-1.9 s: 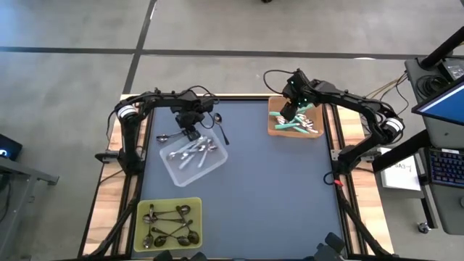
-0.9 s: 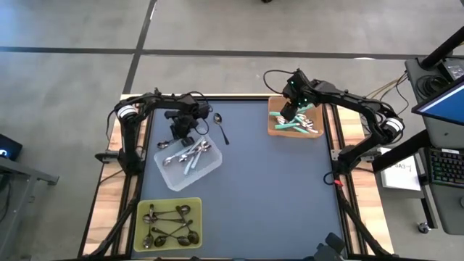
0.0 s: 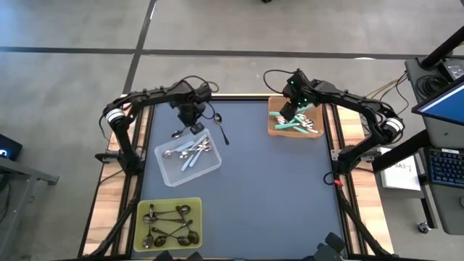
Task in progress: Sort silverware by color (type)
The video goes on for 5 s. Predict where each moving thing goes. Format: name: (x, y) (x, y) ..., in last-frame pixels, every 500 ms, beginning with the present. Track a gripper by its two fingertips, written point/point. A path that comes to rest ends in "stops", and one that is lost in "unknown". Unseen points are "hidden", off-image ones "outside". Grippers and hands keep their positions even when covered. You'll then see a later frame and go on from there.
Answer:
dark metal spoon: (186, 128) (194, 123) (182, 144) hidden hidden hidden hidden (180, 217) stops
clear bin of blue-handled spoons: (188, 157) (188, 157) (188, 157) (188, 157) (188, 157) (188, 157) (188, 157) (188, 157) (186, 157) (183, 159) (179, 160)
robot's left gripper: (187, 126)/(187, 126) (201, 114)/(201, 114) (190, 151)/(190, 151) (175, 213)/(175, 213) (172, 226)/(173, 229) (177, 196)/(180, 201) (187, 167)/(190, 172) (204, 154)/(207, 158) (201, 160)/(205, 162) (170, 175)/(174, 178) (152, 176)/(156, 178)
robot's right gripper: (287, 106)/(291, 101) (283, 107)/(287, 103) (278, 108)/(283, 104) (270, 123)/(275, 119) (269, 126)/(273, 122) (247, 127)/(249, 125) (243, 132)/(246, 128) (255, 128)/(258, 124) (262, 131)/(264, 126) stops

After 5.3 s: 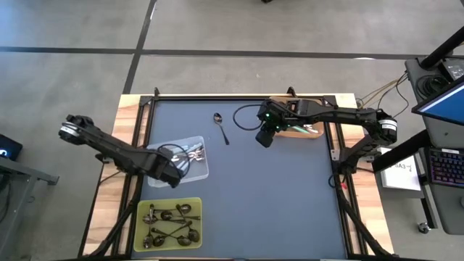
dark metal spoon: (221, 128) (221, 128) (221, 128) (221, 128) (221, 128) (223, 121) hidden (234, 144) stops
robot's left gripper: (159, 171)/(163, 174) (202, 143)/(206, 146) (218, 127)/(221, 129) (221, 131)/(225, 132) (220, 134)/(223, 134) (222, 129)/(222, 129) (226, 126)/(226, 126) (224, 140)/(224, 140) (223, 151)/(223, 151) (226, 152)/(227, 155) (232, 151)/(234, 155)
robot's right gripper: (262, 130)/(264, 126) (260, 129)/(263, 125) (261, 129)/(264, 125) (263, 125)/(266, 121) (265, 123)/(268, 118) (272, 122)/(274, 117) (278, 114)/(281, 109) (289, 104)/(293, 99) (297, 106)/(301, 102) (297, 109)/(301, 105) (298, 112)/(303, 108)

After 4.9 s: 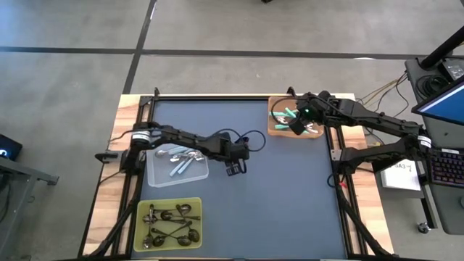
dark metal spoon: (233, 147) (232, 148) (232, 148) (231, 147) (231, 148) (235, 146) (223, 151) (199, 197) (175, 220) (177, 222) (181, 225)
robot's left gripper: (232, 152)/(234, 157) (232, 145)/(234, 149) (233, 143)/(235, 147) (231, 141)/(233, 146) (230, 148)/(231, 149) (235, 148)/(235, 148) (224, 145)/(224, 145) (197, 196)/(197, 196) (171, 221)/(171, 221) (174, 220)/(175, 224) (191, 209)/(192, 214)
robot's right gripper: (298, 112)/(302, 108) (298, 112)/(303, 108) (298, 112)/(303, 108) (298, 112)/(303, 108) (299, 112)/(303, 108) (299, 112)/(303, 108) (300, 112)/(304, 110) (296, 131)/(299, 128) (293, 138)/(296, 135) stops

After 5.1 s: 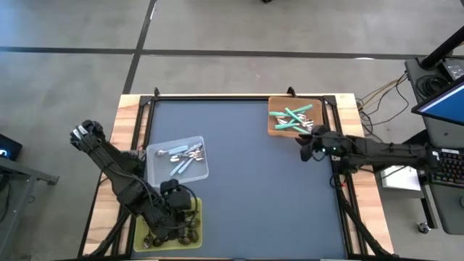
robot's left gripper: (191, 209)/(192, 214) (191, 210)/(192, 215) (201, 188)/(202, 194) (198, 167)/(199, 171) (187, 151)/(189, 154) (178, 132)/(180, 134) (179, 132)/(180, 135) (180, 134)/(181, 136) (180, 134)/(181, 136) (178, 131)/(180, 133) (178, 131)/(180, 133)

